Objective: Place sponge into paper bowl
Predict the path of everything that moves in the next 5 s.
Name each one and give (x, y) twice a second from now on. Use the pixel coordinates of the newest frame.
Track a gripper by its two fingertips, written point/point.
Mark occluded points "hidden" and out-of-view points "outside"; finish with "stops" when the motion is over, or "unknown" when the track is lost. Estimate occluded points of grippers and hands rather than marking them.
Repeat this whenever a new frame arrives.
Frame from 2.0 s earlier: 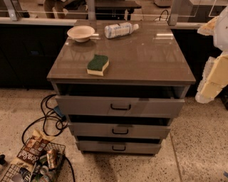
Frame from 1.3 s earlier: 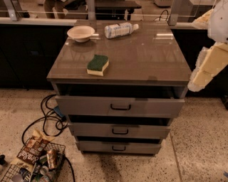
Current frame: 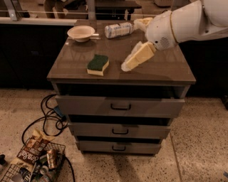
green and yellow sponge: (98, 65) (98, 65) (98, 65) (98, 65) (98, 65) (98, 65) (98, 65) (95, 66) (93, 66) (92, 66) (92, 63)
white gripper with yellow fingers: (124, 69)/(135, 23) (113, 63)/(125, 18) (109, 65)/(122, 22) (103, 67)/(117, 30) (100, 73)/(112, 40) (98, 77)/(108, 48) (95, 79)/(105, 55) (94, 77)/(101, 57) (94, 76)/(99, 59) (93, 76)/(98, 59) (92, 73)/(97, 56)

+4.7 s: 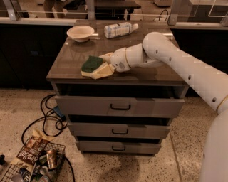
green and yellow sponge: (92, 66) (92, 62) (91, 57) (89, 55) (83, 56) (83, 55) (85, 48) (87, 40) (89, 35) (91, 30) (90, 22)
white gripper with yellow fingers: (93, 76)/(98, 59) (92, 71)/(97, 54) (92, 66)/(97, 50) (90, 63)/(94, 48) (84, 62)/(88, 49) (84, 61)/(88, 48) (86, 55)/(90, 42) (88, 47)/(92, 35) (89, 42)/(93, 30) (90, 36)/(94, 25) (89, 29)/(93, 17)

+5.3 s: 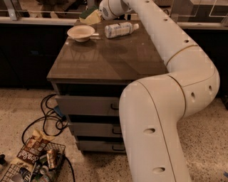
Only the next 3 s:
green and yellow sponge: (89, 15) (83, 18) (73, 24) (75, 26) (78, 27) stops
white gripper with yellow fingers: (87, 23)/(91, 11) (81, 26)/(85, 14) (71, 31)/(76, 20) (71, 33)/(77, 22) (74, 33)/(80, 22) stops

